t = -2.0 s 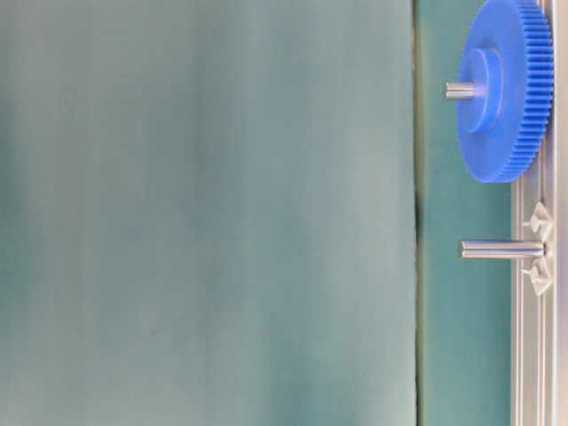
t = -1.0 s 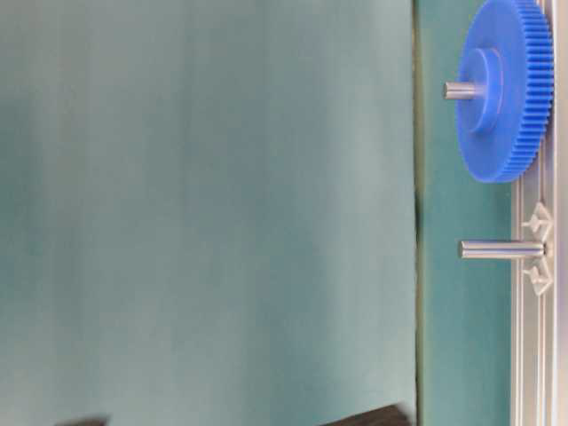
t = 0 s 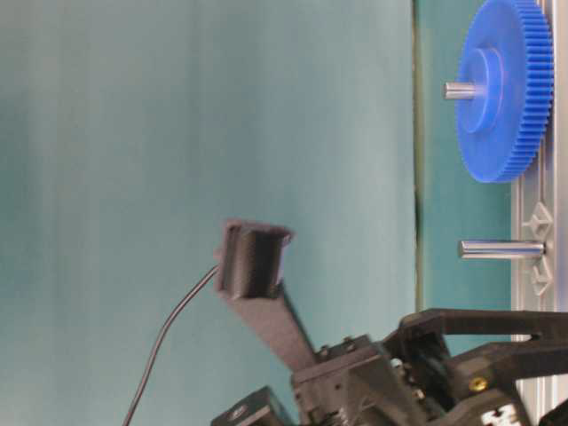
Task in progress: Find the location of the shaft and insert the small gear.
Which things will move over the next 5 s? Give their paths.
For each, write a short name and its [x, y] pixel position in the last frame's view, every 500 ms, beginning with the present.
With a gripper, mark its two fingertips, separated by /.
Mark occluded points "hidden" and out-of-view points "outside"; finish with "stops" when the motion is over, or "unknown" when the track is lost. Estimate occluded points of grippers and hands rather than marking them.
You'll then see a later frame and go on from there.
small blue gear: hidden hidden hidden hidden hidden [460, 329] [438, 295] [455, 263] [458, 252] stops
robot's left gripper: [552, 291]/outside outside outside outside outside [470, 290]/[513, 303] [353, 252]/[380, 258] [402, 220]/[437, 221] [406, 218]/[441, 218] [406, 220]/[441, 220] [407, 228]/[453, 229]

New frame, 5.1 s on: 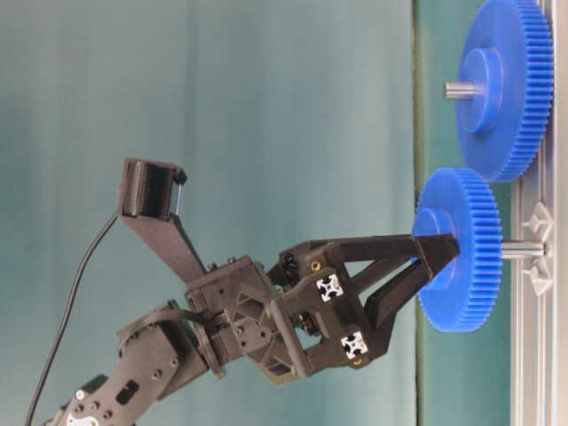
small blue gear: [458, 249] [458, 249] [458, 249] [458, 249] [458, 249] [458, 249] [469, 249] [522, 249] stops
robot's left gripper: [407, 228]/[455, 230] [395, 213]/[440, 212] [337, 223]/[368, 214] [372, 230]/[410, 224] [332, 204]/[363, 196] [320, 200]/[321, 200] [405, 225]/[407, 225] [380, 216]/[381, 216] [249, 245]/[249, 245] [233, 269]/[233, 270] [254, 292]/[254, 292]

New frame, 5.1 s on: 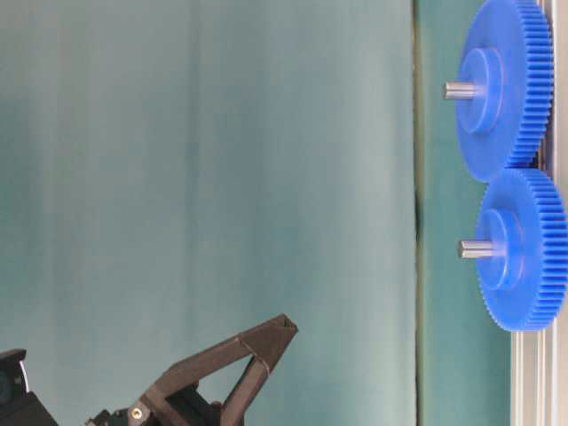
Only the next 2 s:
robot's left gripper: [256, 296]/[256, 297] [258, 308]/[259, 309] [261, 310]/[262, 311] stops

